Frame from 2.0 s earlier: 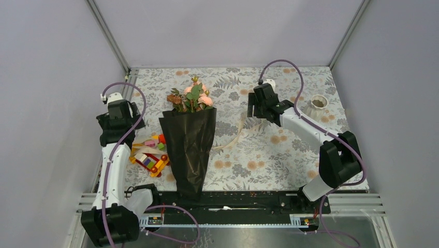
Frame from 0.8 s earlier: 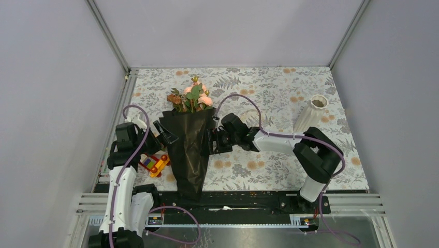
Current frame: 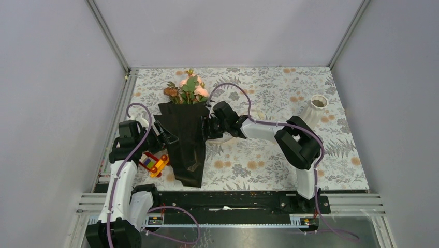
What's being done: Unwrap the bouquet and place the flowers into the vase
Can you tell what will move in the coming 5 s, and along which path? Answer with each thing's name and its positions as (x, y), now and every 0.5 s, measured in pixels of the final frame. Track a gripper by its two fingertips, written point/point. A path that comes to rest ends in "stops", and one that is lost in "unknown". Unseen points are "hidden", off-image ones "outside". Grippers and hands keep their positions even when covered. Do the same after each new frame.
black wrapping paper: (185, 139) (185, 132) (186, 130) (187, 129) (187, 129) (188, 129) (195, 130) (203, 131) (206, 132) (208, 134) (210, 134)
cream ribbon: (237, 129) (228, 132) (228, 132) (228, 132) (228, 132) (228, 132) (228, 132) hidden hidden hidden hidden
robot's left gripper: (168, 144)/(177, 138) (170, 148)/(181, 141) (174, 155)/(186, 146) (181, 157)/(189, 151) (188, 155)/(194, 152) (198, 152)/(204, 151) (211, 152)/(223, 152) (207, 139)/(222, 142) (193, 140)/(209, 137) (171, 142)/(185, 132) (170, 140)/(183, 129)
robot's right gripper: (196, 139)/(205, 138) (196, 131)/(207, 128) (202, 123)/(215, 118) (208, 127)/(221, 122) (211, 125)/(223, 121) (219, 124)/(231, 119) (229, 118)/(245, 113) (234, 112)/(252, 106) (217, 123)/(229, 118) (206, 150)/(212, 147) (212, 155)/(218, 153)

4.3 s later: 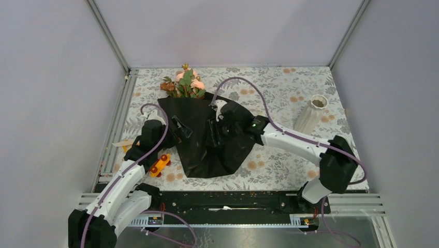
robot's left gripper: (176, 138)/(191, 131) (170, 141)/(183, 130) (172, 140)/(184, 131) (174, 140)/(180, 135) (174, 140)/(176, 138) stops
robot's right gripper: (207, 143)/(214, 139) (210, 153)/(215, 151) (218, 158)/(223, 156) (222, 162)/(227, 160) (227, 159)/(231, 157) (239, 157)/(244, 156) (245, 139)/(257, 137) (247, 119)/(261, 117) (248, 115)/(259, 113) (246, 116)/(256, 114) (249, 117)/(251, 117)

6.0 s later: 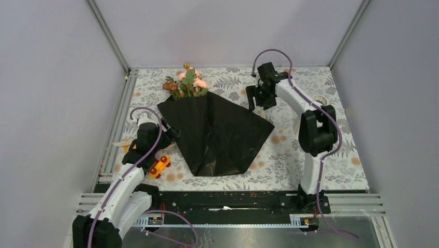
robot's left gripper: (167, 138)/(178, 130) (194, 144)/(210, 145) (200, 150)/(212, 153) (199, 150)/(206, 152) (196, 150)/(199, 150) (191, 152)/(195, 151) (180, 155)/(183, 154) (166, 154)/(178, 149) (188, 140)/(202, 137) (187, 158)/(202, 153) (178, 162)/(194, 154)
robot's right gripper: (251, 111)/(264, 109) (254, 114)/(269, 114) (253, 114)/(269, 115) (238, 141)/(251, 139) (223, 154)/(233, 152) (224, 160)/(227, 159) (225, 163)/(225, 163) stops

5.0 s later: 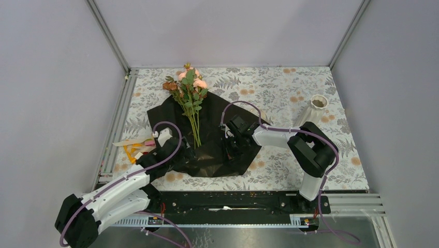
black wrapping paper: (207, 134) (202, 135) (196, 136) (198, 134) (201, 130) stops
robot's left gripper: (178, 161)/(194, 153) (182, 150)/(199, 143) (194, 149)/(210, 144) (203, 144)/(217, 140) (207, 139)/(222, 135) (197, 142)/(214, 137) (189, 151)/(205, 145) (181, 157)/(198, 149) (177, 155)/(195, 149) (192, 148)/(208, 146) (202, 151)/(213, 151)
robot's right gripper: (224, 163)/(224, 163) (223, 162)/(228, 161) (234, 153)/(246, 152) (241, 151)/(253, 151) (243, 147)/(256, 146) (234, 150)/(243, 148) (232, 154)/(239, 153) (233, 155)/(240, 154) (233, 155)/(240, 154) (232, 145)/(242, 143) (239, 141)/(250, 139)

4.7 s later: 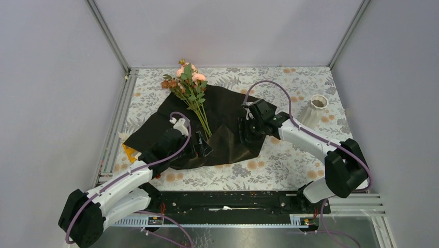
black wrapping paper: (201, 129) (201, 129) (201, 130) (202, 132) (203, 136) (205, 140) stops
robot's left gripper: (197, 149)/(212, 148) (205, 152)/(214, 153) (211, 163)/(218, 164) (212, 172)/(220, 174) (216, 160)/(225, 164) (208, 167)/(221, 168) (204, 171)/(217, 170) (208, 163)/(221, 161) (203, 165)/(217, 162) (193, 167)/(207, 161) (186, 167)/(201, 160)
robot's right gripper: (236, 142)/(247, 141) (243, 141)/(255, 139) (242, 132)/(255, 129) (234, 143)/(242, 142) (234, 168)/(241, 166) (238, 177)/(245, 175) (237, 173)/(245, 170) (224, 165)/(231, 163) (230, 161)/(237, 160) (239, 155)/(246, 155) (246, 153)/(254, 153)

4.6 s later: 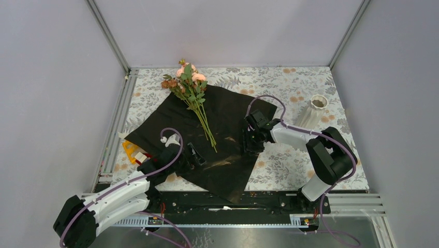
pink rose stem: (198, 96) (198, 96) (198, 96) (198, 96) (198, 96) (198, 96) (197, 96) (197, 97) (198, 96) (202, 90) (210, 80)
robot's left gripper: (190, 167)/(204, 160) (186, 162)/(201, 154) (174, 119)/(191, 113) (162, 121)/(179, 116) stops
robot's right gripper: (243, 154)/(249, 154) (246, 150)/(255, 150) (236, 127)/(244, 127) (213, 114)/(220, 114) (203, 112)/(208, 112) (201, 110)/(205, 110) (200, 108)/(203, 108) (200, 110)/(200, 110) (204, 112)/(204, 112) (205, 101)/(205, 101) (208, 93)/(208, 93)

